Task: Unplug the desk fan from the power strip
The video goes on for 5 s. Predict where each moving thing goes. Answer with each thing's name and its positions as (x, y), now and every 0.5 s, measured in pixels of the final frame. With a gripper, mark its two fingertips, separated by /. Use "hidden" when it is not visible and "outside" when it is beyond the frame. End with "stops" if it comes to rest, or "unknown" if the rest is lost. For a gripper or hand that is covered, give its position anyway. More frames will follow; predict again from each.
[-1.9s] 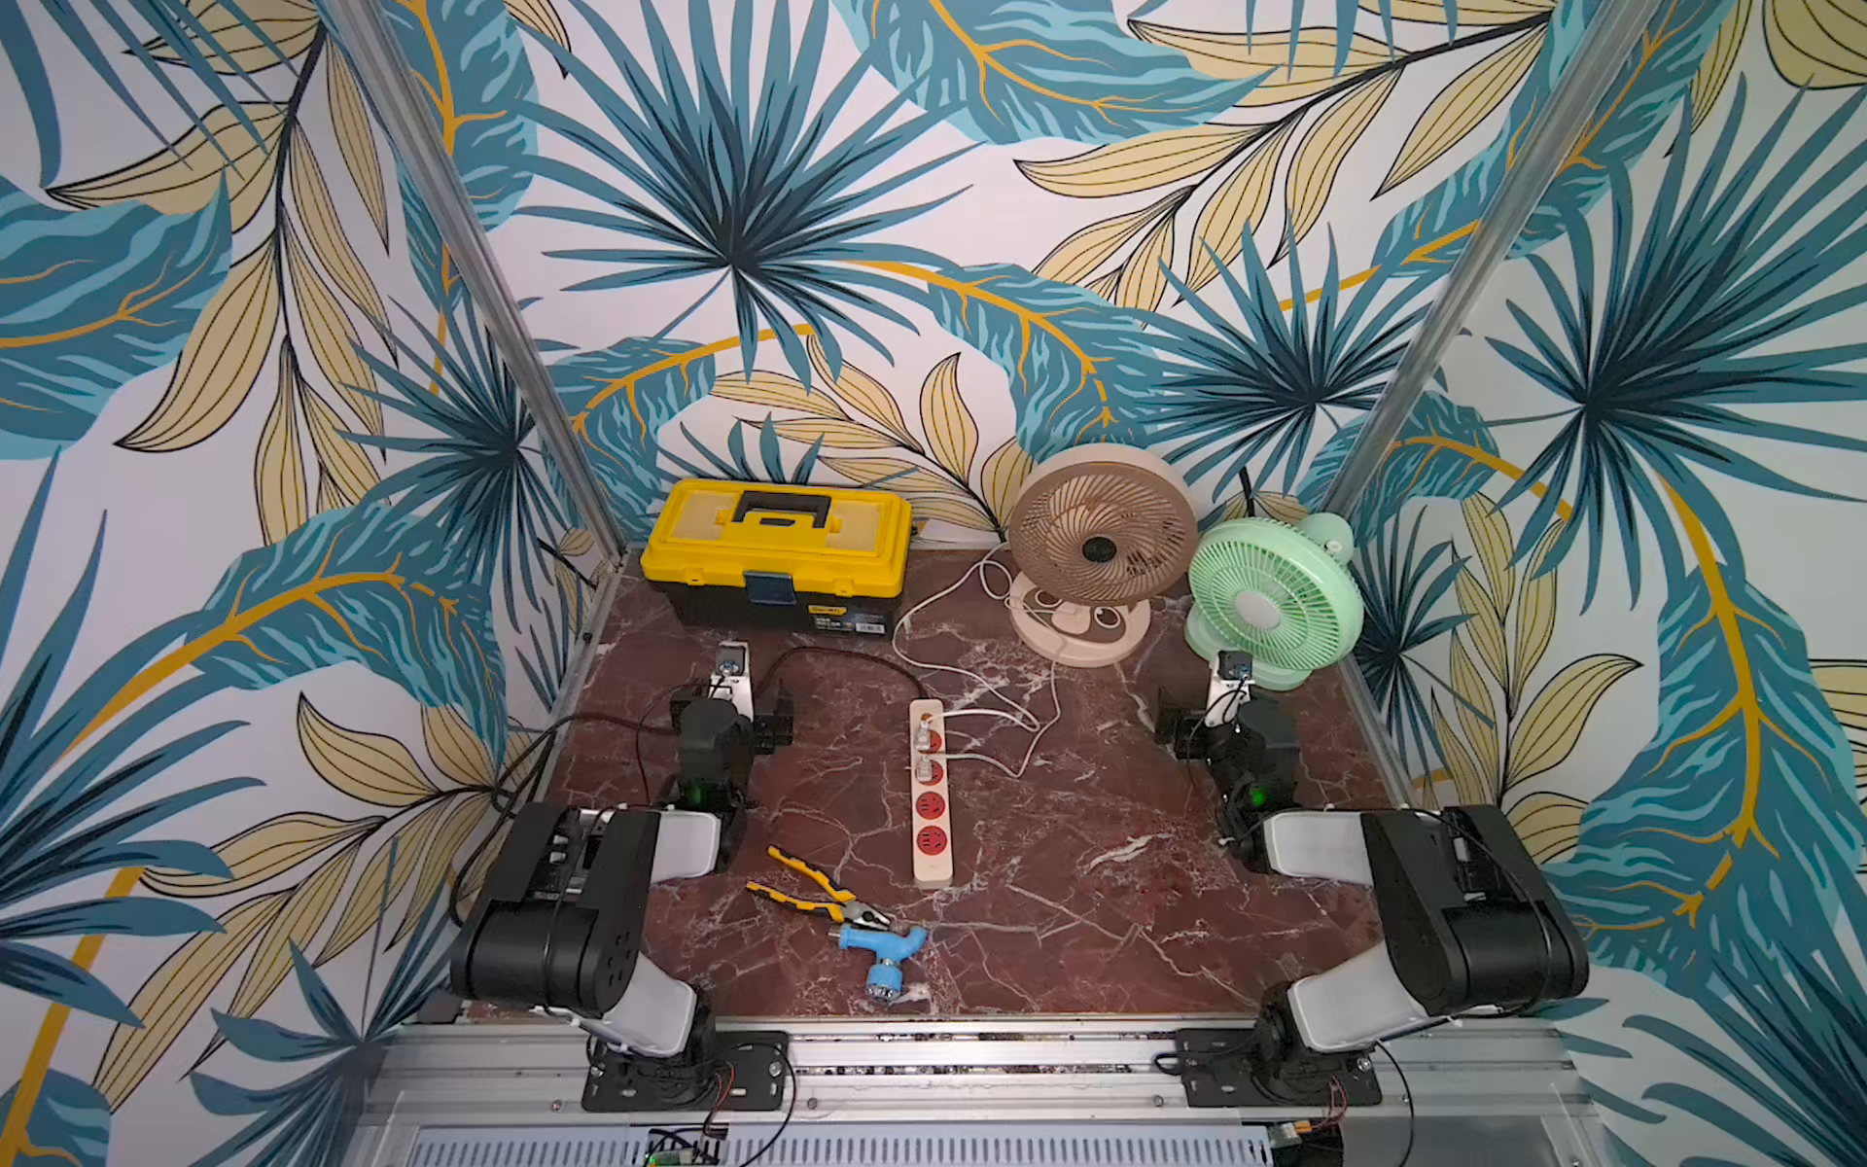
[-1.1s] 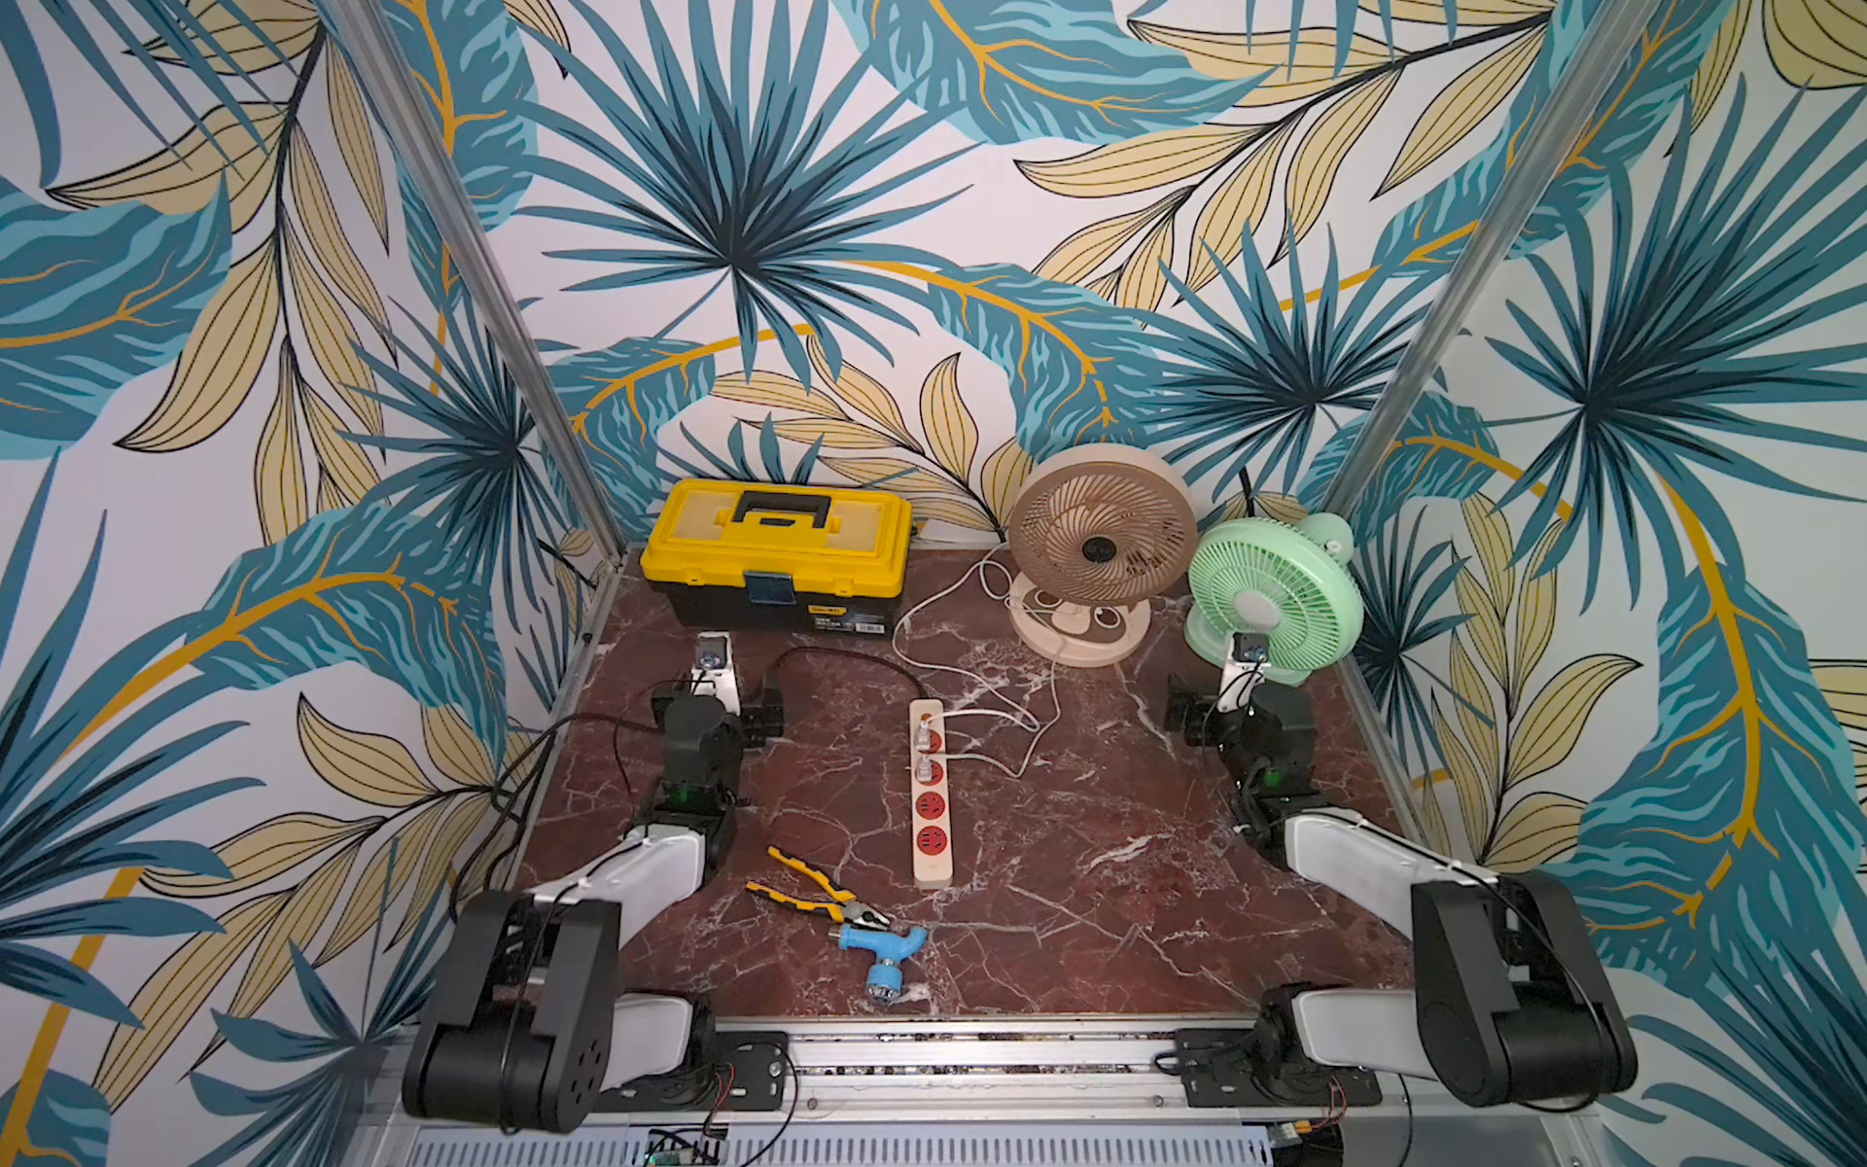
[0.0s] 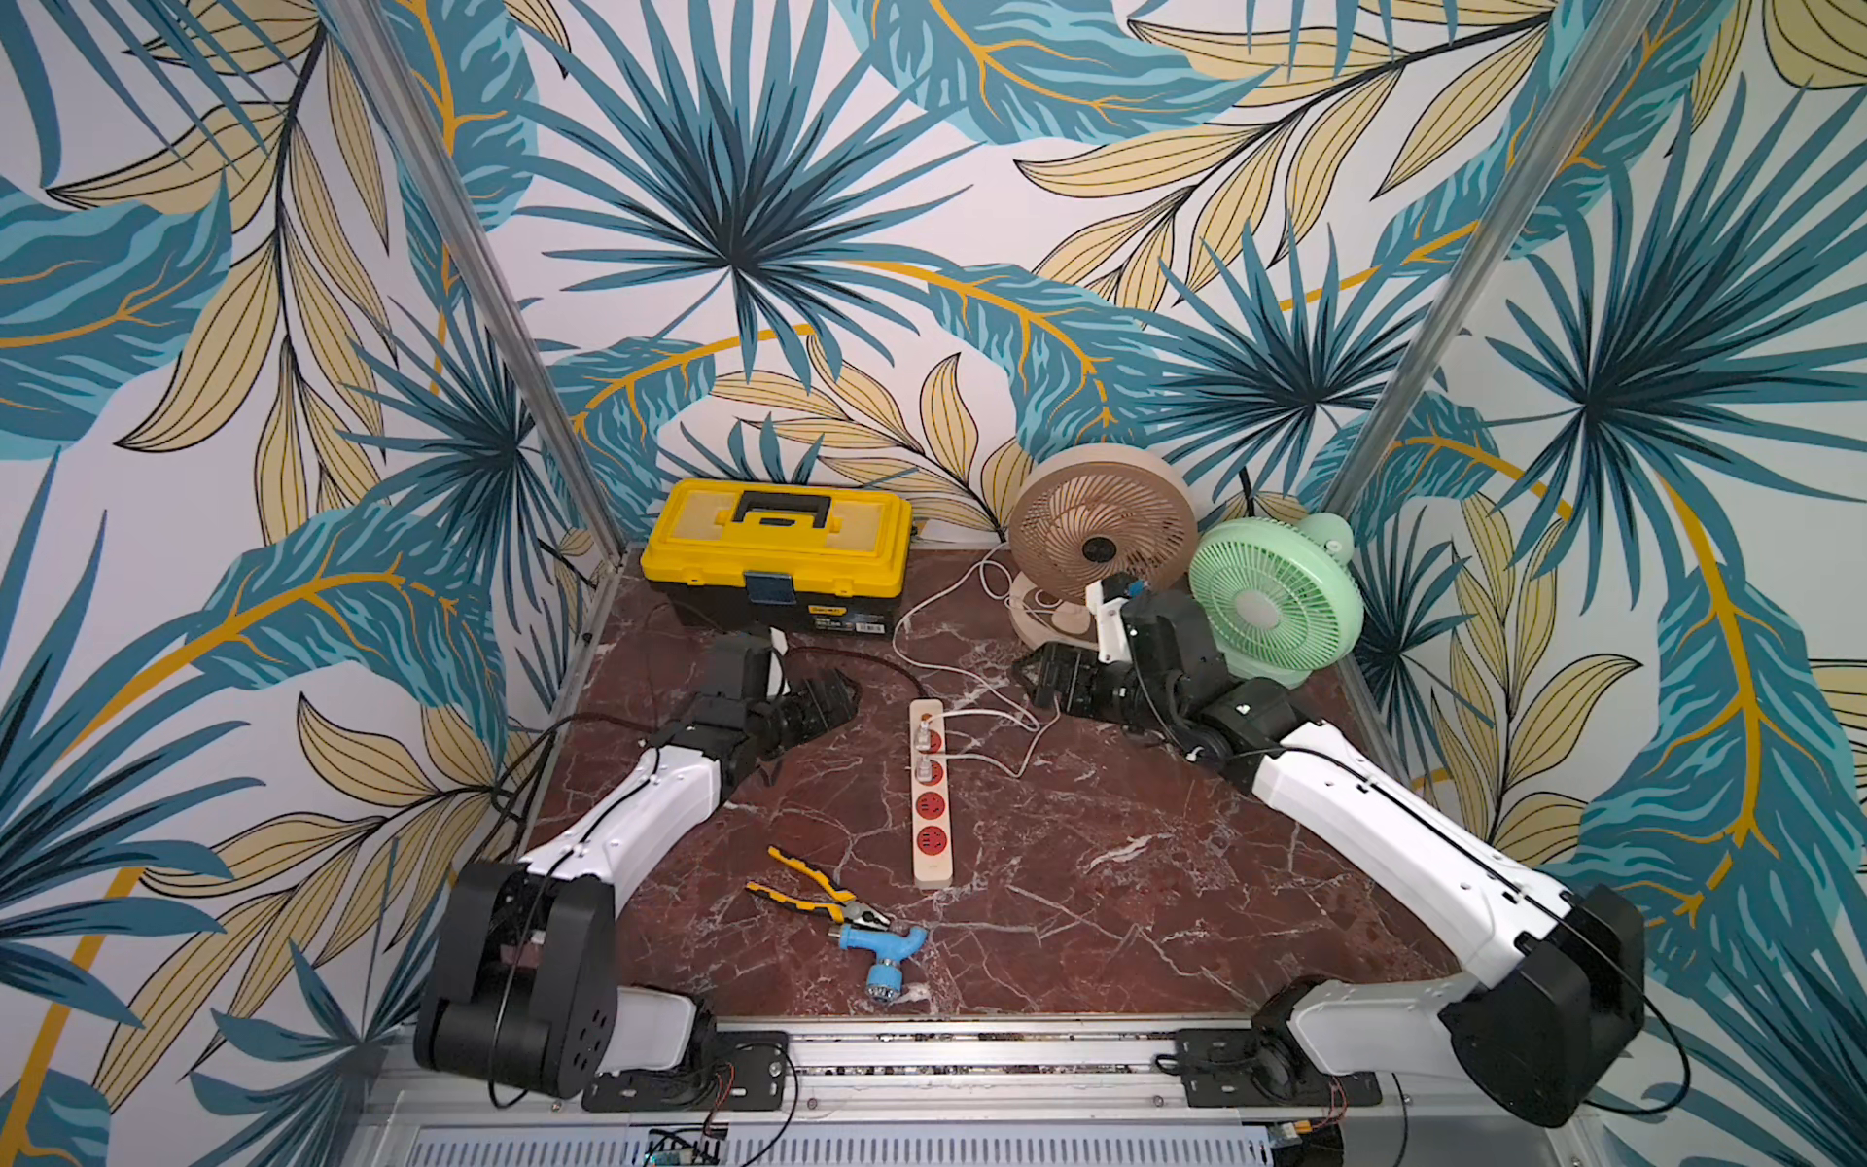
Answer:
robot's left gripper: (809, 717)/(864, 689) (894, 703)/(947, 684) (911, 703)/(962, 699) (911, 717)/(943, 716) stops
robot's right gripper: (1013, 669)/(1069, 679) (961, 714)/(1024, 711) (966, 707)/(1031, 703) (965, 707)/(1031, 703) (946, 729)/(1011, 722) (906, 770)/(956, 760) (919, 781)/(949, 773) (905, 764)/(934, 756) stops

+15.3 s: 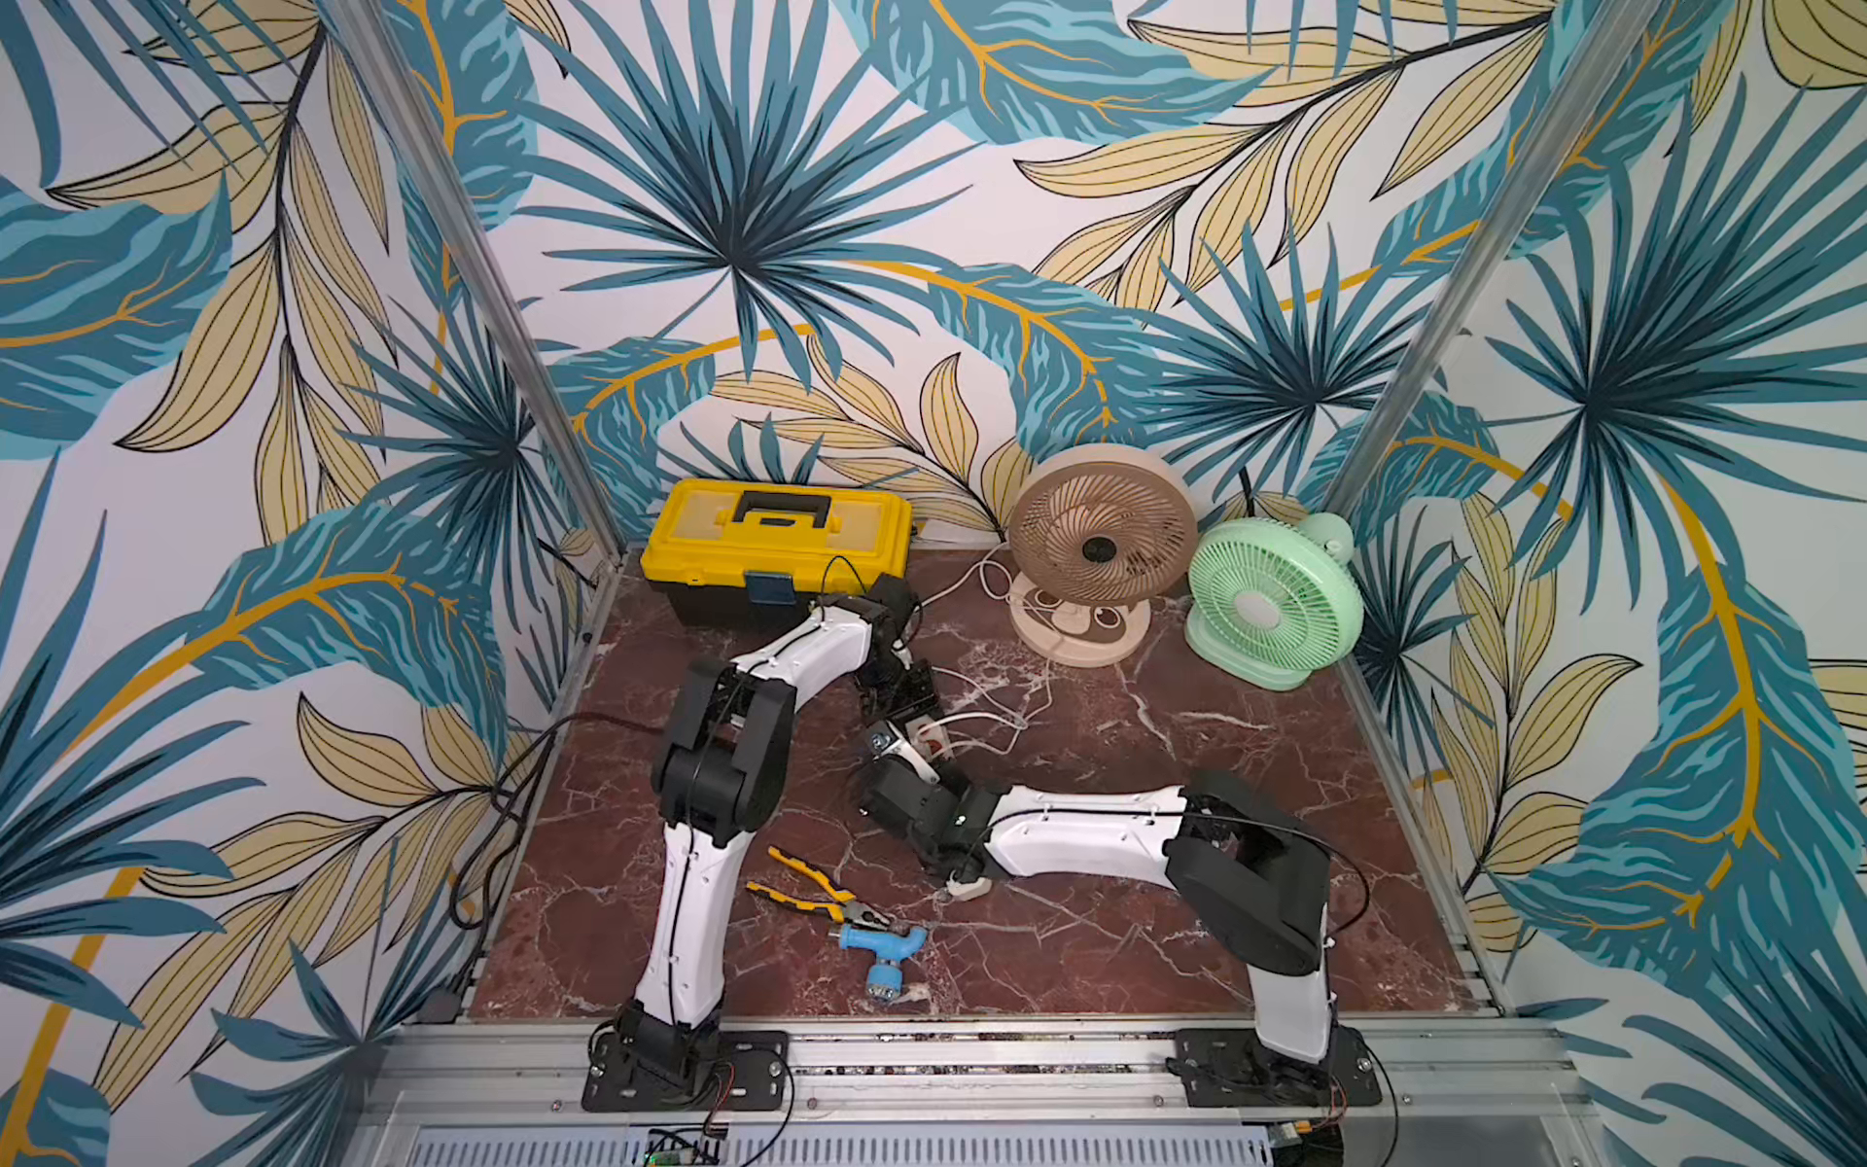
robot's right gripper: (922, 780)/(929, 774) (933, 774)/(941, 770) (923, 778)/(931, 774) (919, 780)/(926, 774) (933, 772)/(942, 769) (934, 770)/(942, 768) (957, 747)/(965, 745) (1026, 718)/(1034, 718) (1095, 717)/(1104, 718) (1056, 657)/(1064, 657) (1019, 654)/(1027, 654)

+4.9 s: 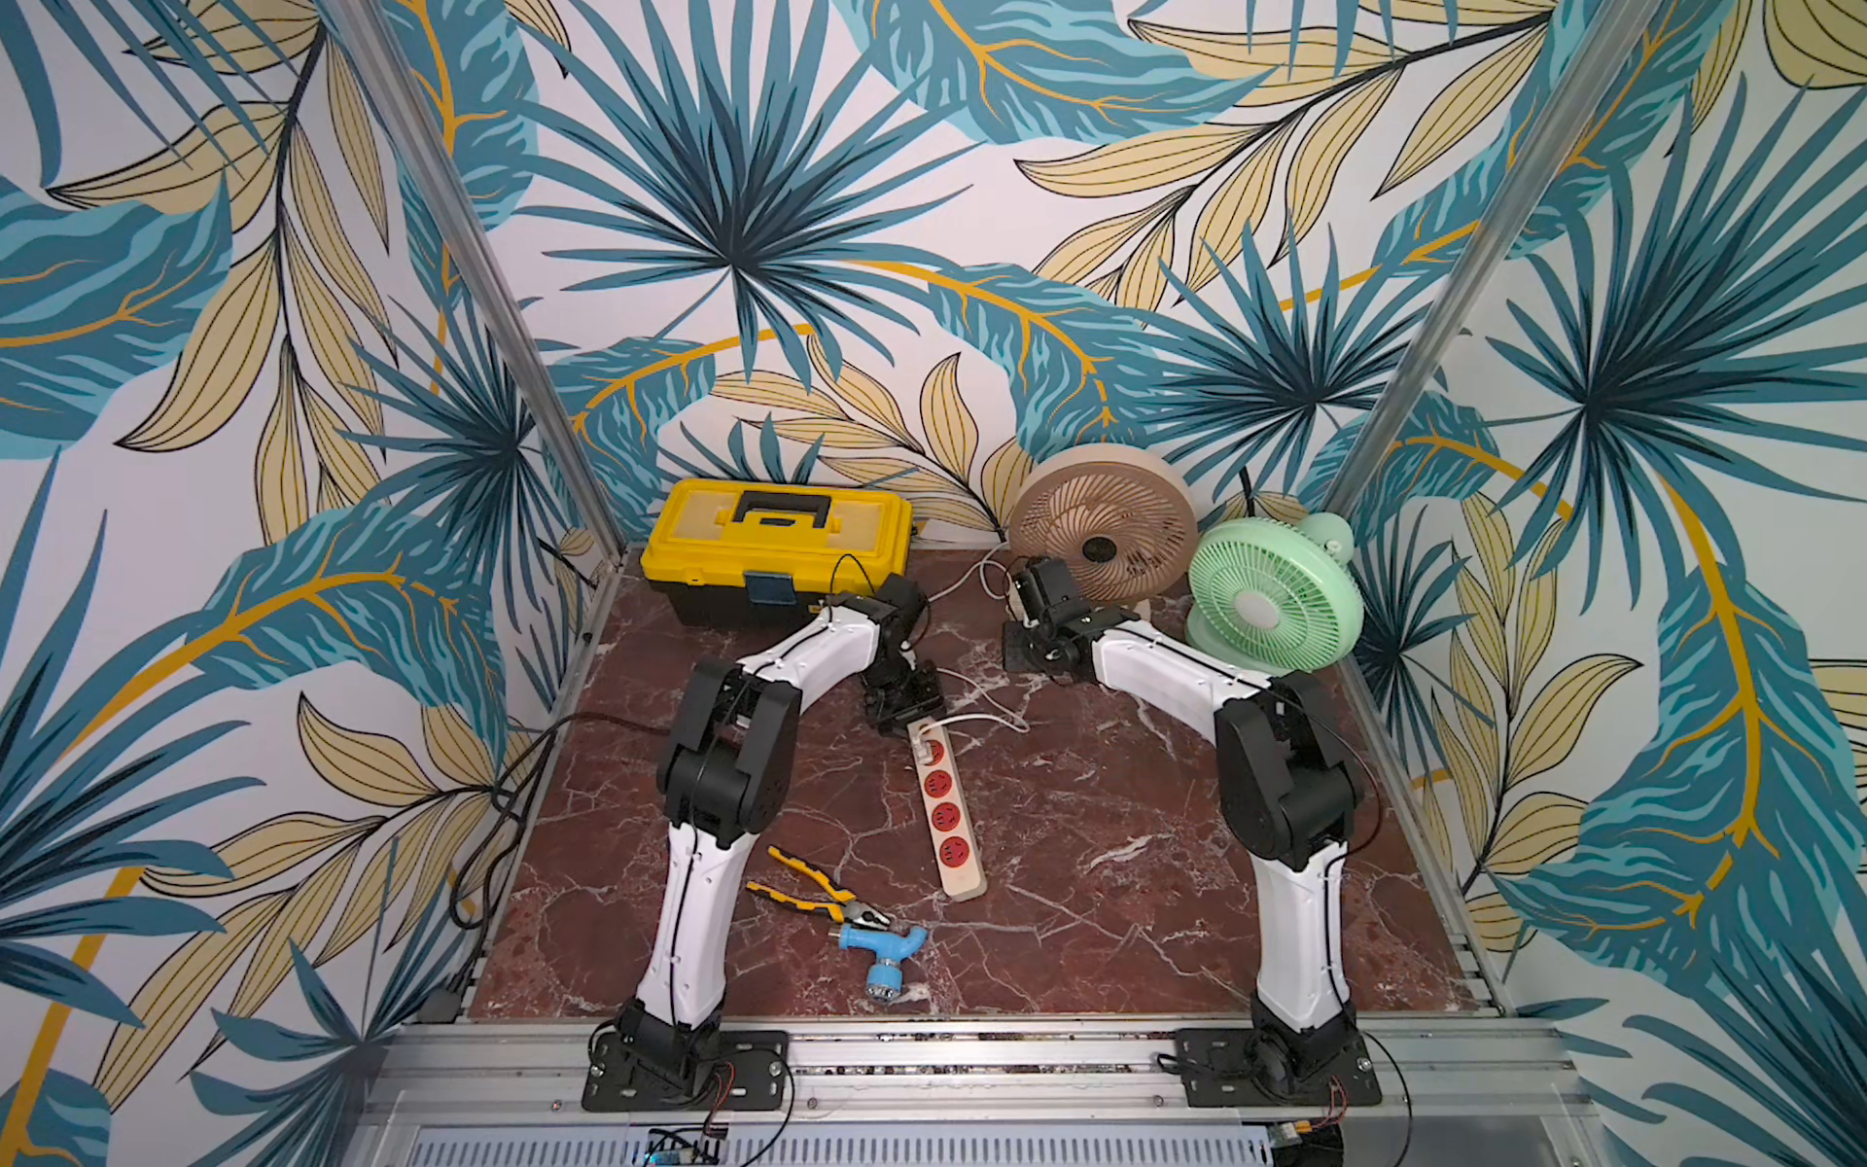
robot's right gripper: (1019, 647)/(1026, 647) (1025, 674)/(1064, 674) (1035, 657)/(1079, 660) (958, 716)/(998, 709) (940, 755)/(971, 741) (926, 759)/(955, 738) (912, 757)/(936, 740) (914, 749)/(930, 740) (910, 747)/(920, 742) stops

